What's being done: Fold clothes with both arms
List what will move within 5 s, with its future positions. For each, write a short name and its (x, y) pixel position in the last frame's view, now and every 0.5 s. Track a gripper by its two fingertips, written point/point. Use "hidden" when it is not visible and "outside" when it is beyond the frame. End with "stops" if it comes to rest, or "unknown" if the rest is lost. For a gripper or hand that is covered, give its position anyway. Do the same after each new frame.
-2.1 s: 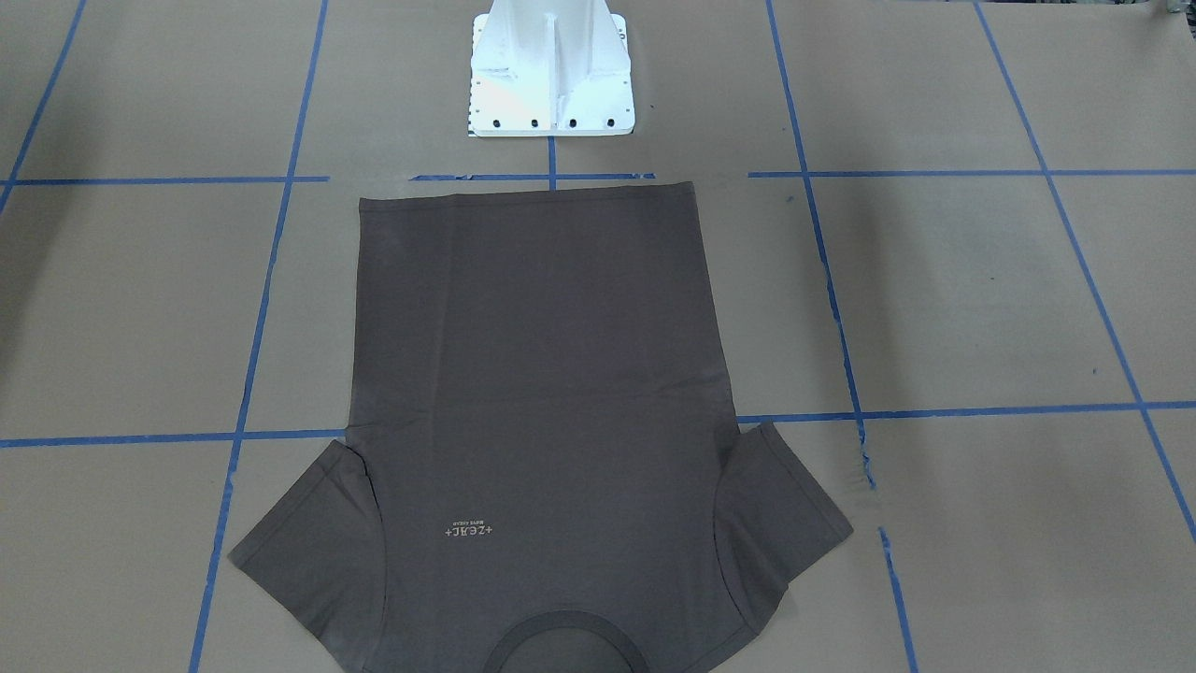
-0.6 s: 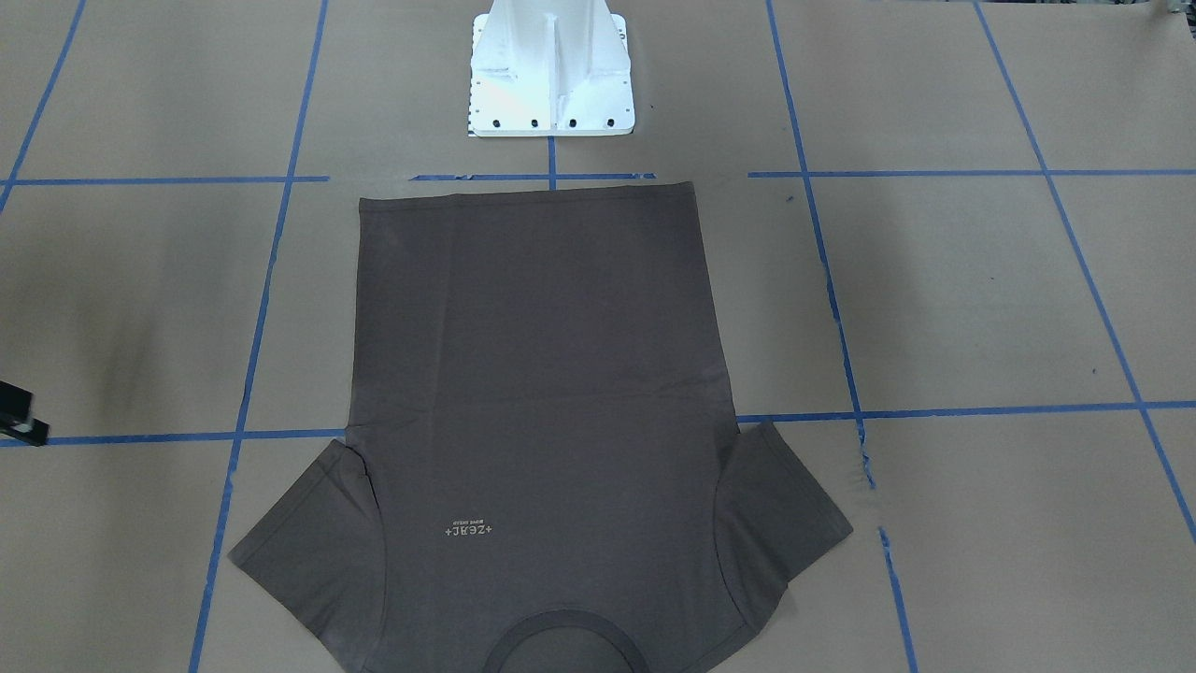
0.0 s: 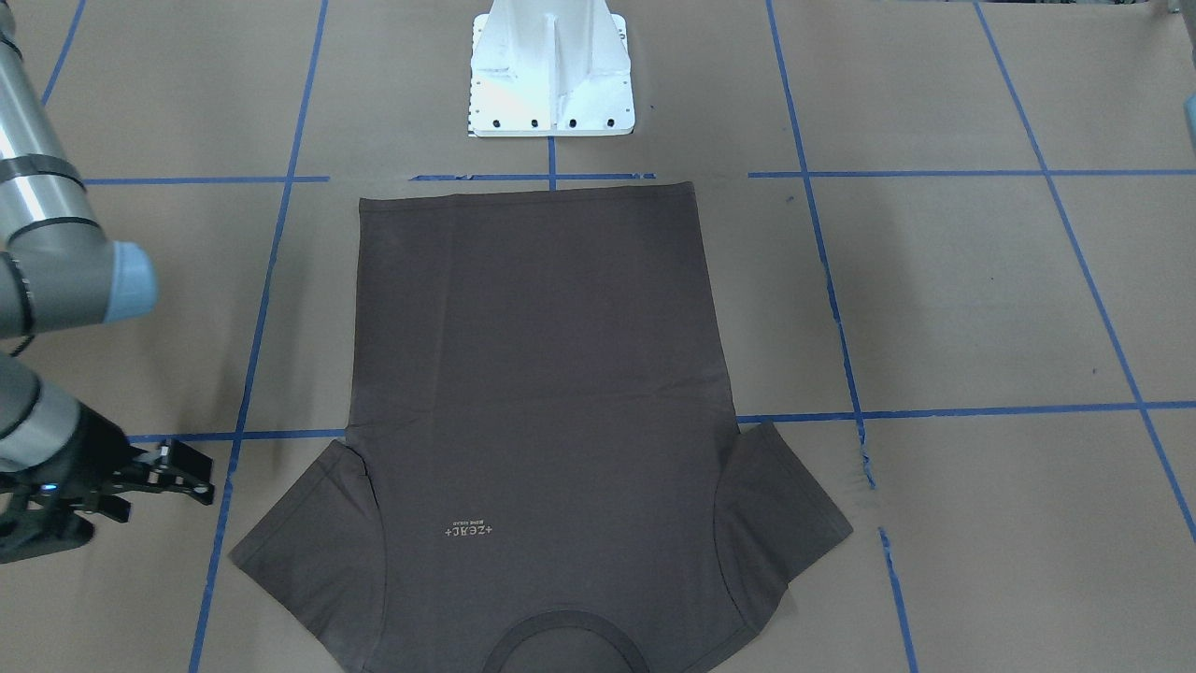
robot's right gripper: (205, 497)/(127, 514) (274, 512)/(198, 525) (283, 539)/(208, 549) (278, 550)/(205, 557) (270, 551)/(221, 556) (257, 557)/(257, 557) (262, 556)/(249, 558) (276, 547)/(205, 555) (275, 545)/(203, 552) (267, 547)/(221, 552) (272, 550)/(237, 554)

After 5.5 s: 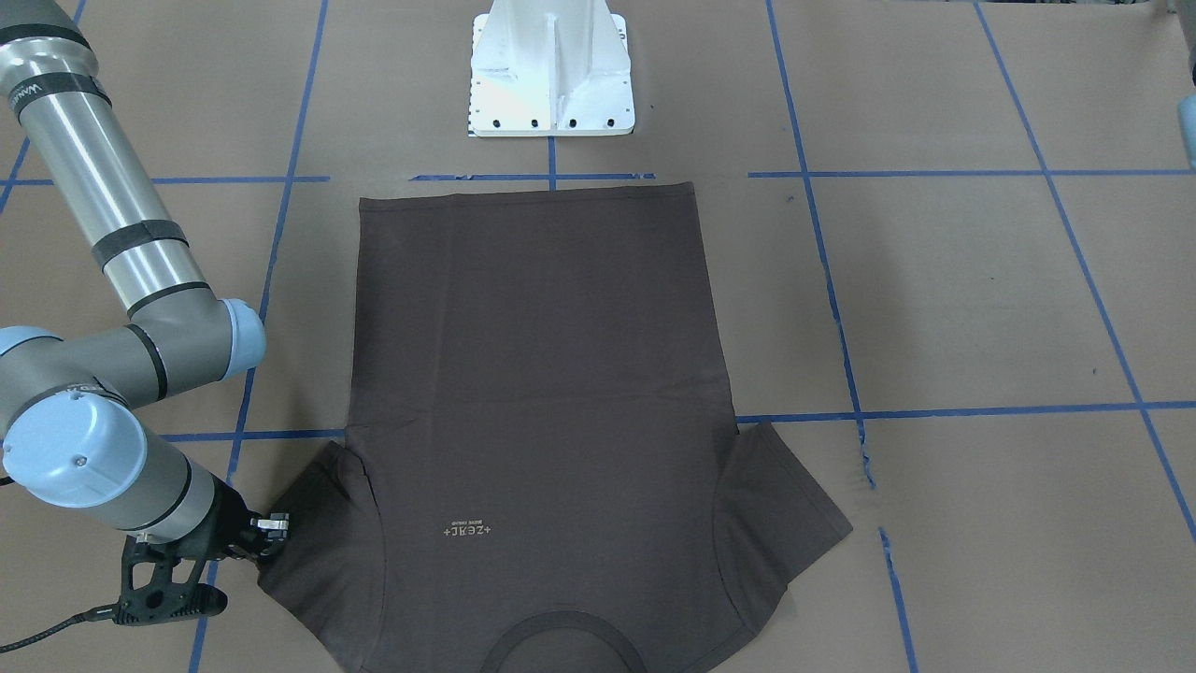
robot's left gripper: outside outside outside outside (1053, 439)/(972, 428) (903, 463)/(835, 466) (865, 492)/(800, 499) (870, 509)/(808, 518) (867, 520)/(810, 528) (854, 528)/(821, 532) (836, 540)/(835, 540)
robot's right gripper: (269, 555)/(267, 555) (351, 551)/(349, 551) (449, 520)/(448, 521) (476, 512)/(432, 523) (433, 468)/(354, 479) (293, 406)/(209, 412) (271, 365)/(186, 372) stops

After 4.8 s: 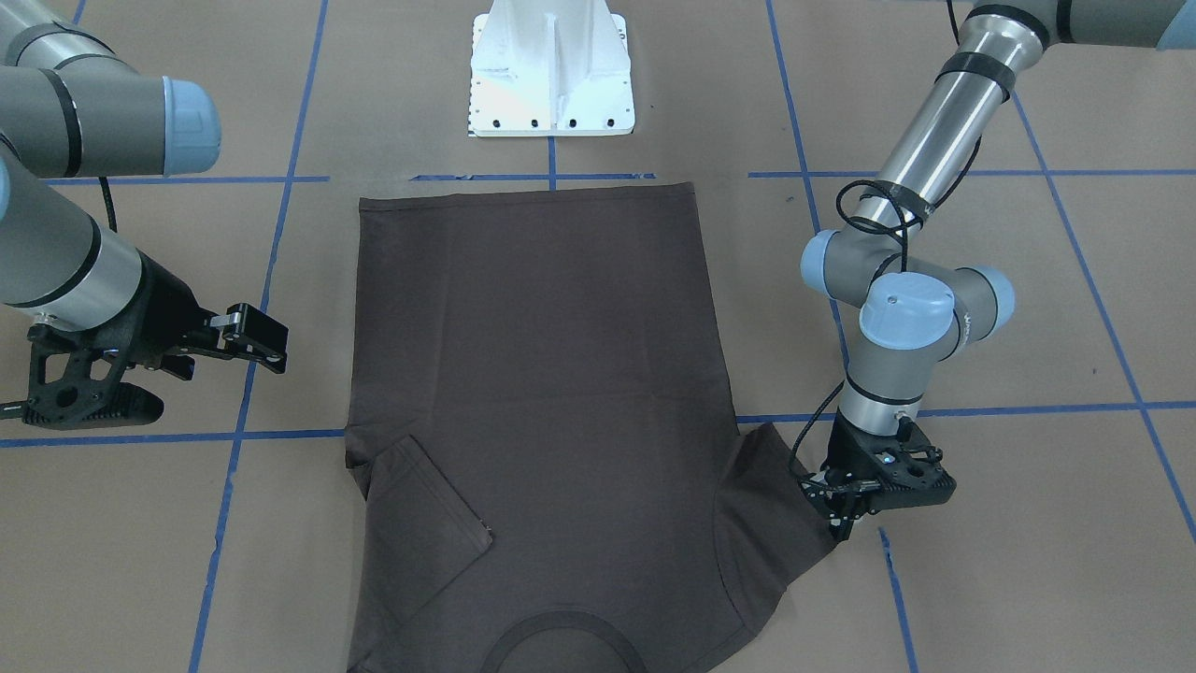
robot's left gripper: (838, 535)/(836, 536) (824, 538)/(822, 538) (698, 495)/(697, 495) (647, 507)/(646, 508) (644, 521)/(643, 522) (637, 521)/(634, 522) (643, 492)/(585, 501) (732, 430)/(663, 430) (788, 361)/(715, 355) (786, 346)/(711, 339) (783, 343)/(709, 335)
robot's right gripper: (280, 365)/(196, 372) (277, 365)/(193, 372) (276, 361)/(191, 368) (278, 356)/(193, 364) (278, 357)/(193, 365) (276, 357)/(192, 365) (260, 344)/(177, 353) (267, 286)/(193, 293) (332, 233)/(270, 235) (379, 210)/(321, 210) (390, 205)/(334, 205)

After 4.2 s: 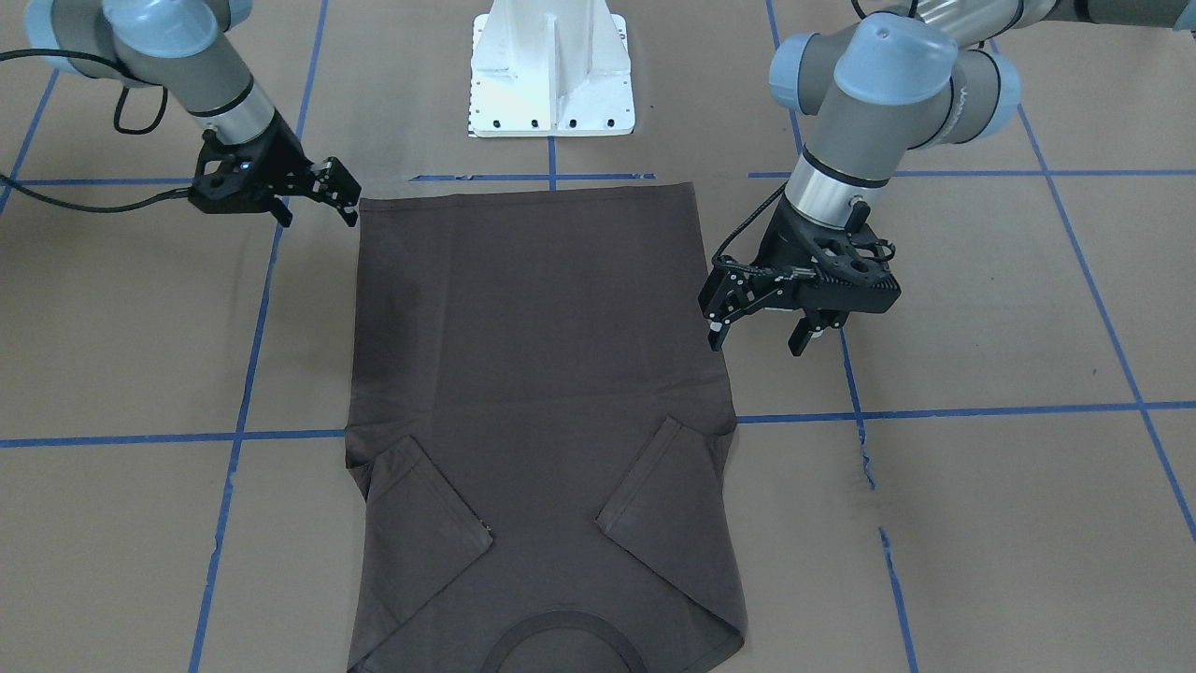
robot's left gripper: (789, 353)/(715, 347) (784, 344)/(710, 337) (784, 342)/(709, 334) (785, 340)/(710, 332) (785, 340)/(710, 332) (780, 305)/(711, 302) (725, 185)/(675, 196) (705, 158)/(663, 178) (710, 170)/(671, 191) (711, 177)/(675, 197) (704, 181)/(676, 196)
robot's right gripper: (354, 223)/(294, 223) (386, 206)/(329, 206) (390, 204)/(337, 204) (383, 207)/(359, 206) (372, 207)/(371, 207) (375, 195)/(374, 195) (373, 180)/(371, 180) stops

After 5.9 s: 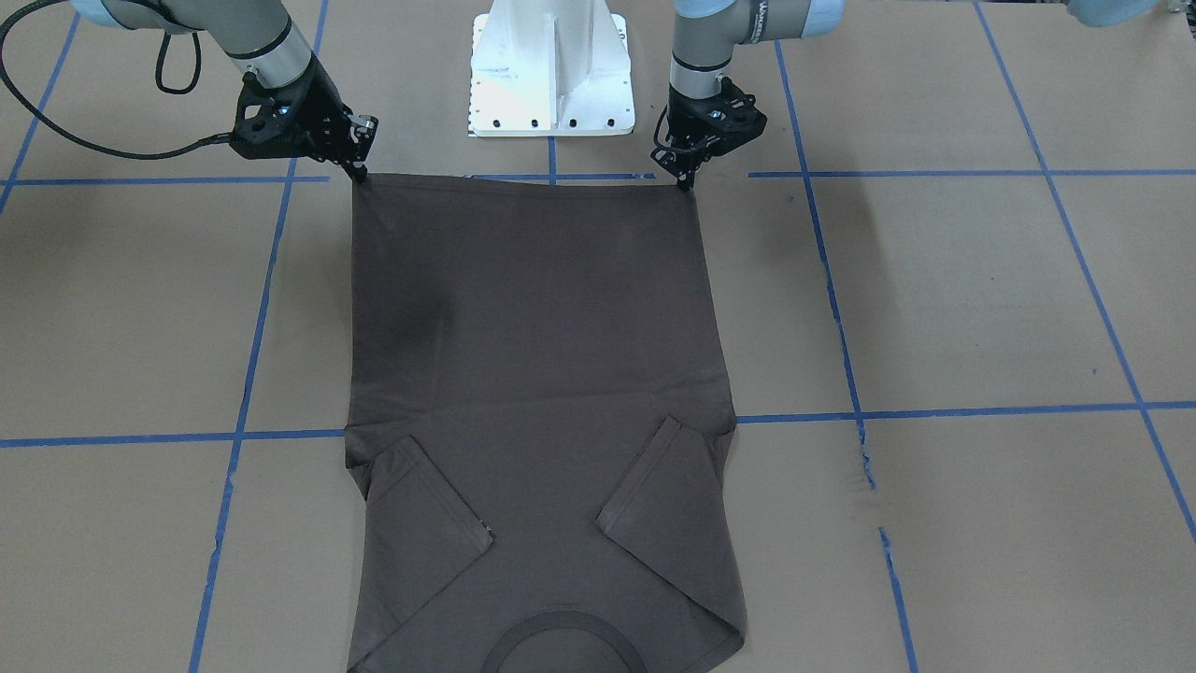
dark brown T-shirt: (540, 436) (535, 401) (531, 368) (531, 373) (531, 377) (532, 393) (534, 419) (534, 426) stops
robot's left gripper: (685, 189)/(684, 189) (684, 173)/(683, 173) (692, 107)/(691, 107) (683, 55)/(681, 55) (714, 122)/(713, 122) (742, 242)/(741, 243) (771, 390)/(770, 391) (755, 453)/(754, 453) (767, 476)/(766, 477) (761, 479)/(760, 479) (752, 478)/(751, 479)
robot's right gripper: (362, 178)/(361, 178) (360, 171)/(358, 171) (343, 104)/(342, 104) (348, 85)/(346, 85) (348, 174)/(347, 174) (337, 315)/(335, 315) (320, 403)/(318, 403) (330, 474)/(328, 474) (317, 500)/(315, 500) (323, 503)/(322, 502) (330, 500)/(328, 499)

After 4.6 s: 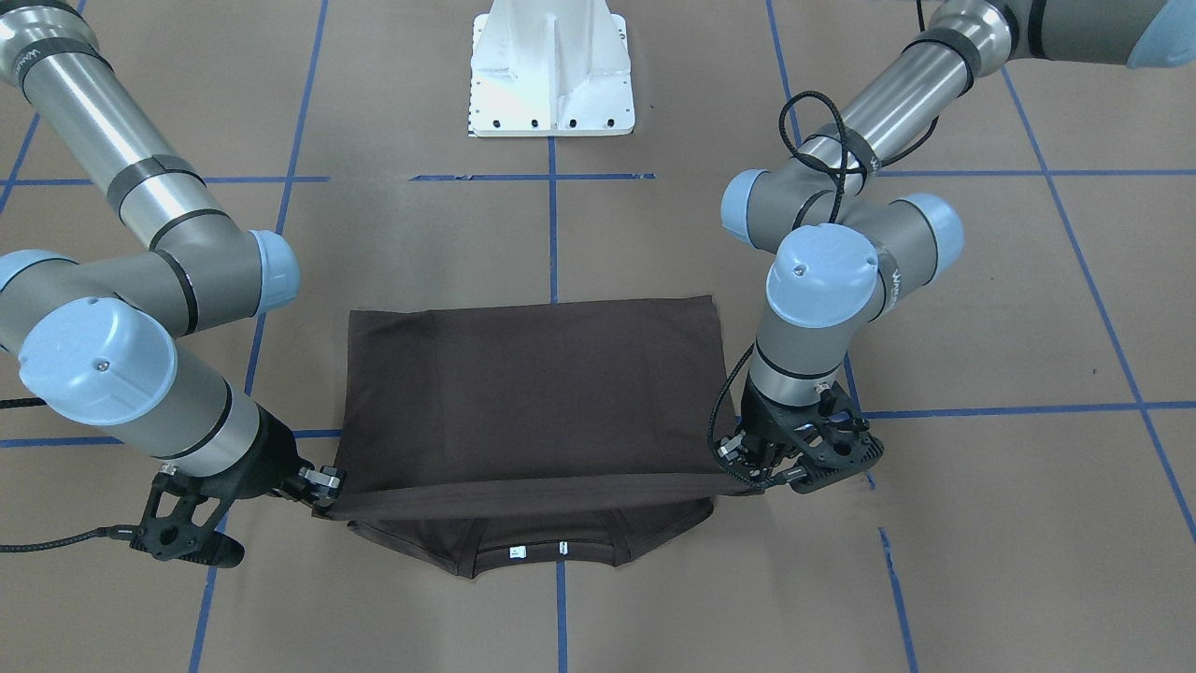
dark brown T-shirt: (534, 430) (536, 430) (537, 430) (538, 430) (538, 430) (538, 430) (538, 430) (518, 409) (493, 384) (470, 344) (447, 296)
robot's left gripper: (758, 479)/(756, 479) (752, 478)/(749, 479) (772, 457)/(713, 480) (768, 429)/(700, 453) (768, 423)/(699, 447) (771, 417)/(701, 440) (775, 413)/(705, 435) (780, 409)/(711, 430) (781, 407)/(711, 427) (779, 395)/(710, 413) (770, 382)/(700, 398)
robot's right gripper: (326, 503)/(324, 502) (331, 499)/(327, 499) (352, 484)/(302, 480) (370, 394)/(304, 389) (403, 338)/(341, 335) (398, 324)/(338, 321) (391, 322)/(339, 319) (371, 323)/(365, 323) (356, 291)/(355, 291) (342, 156)/(341, 156) (383, 70)/(373, 70)

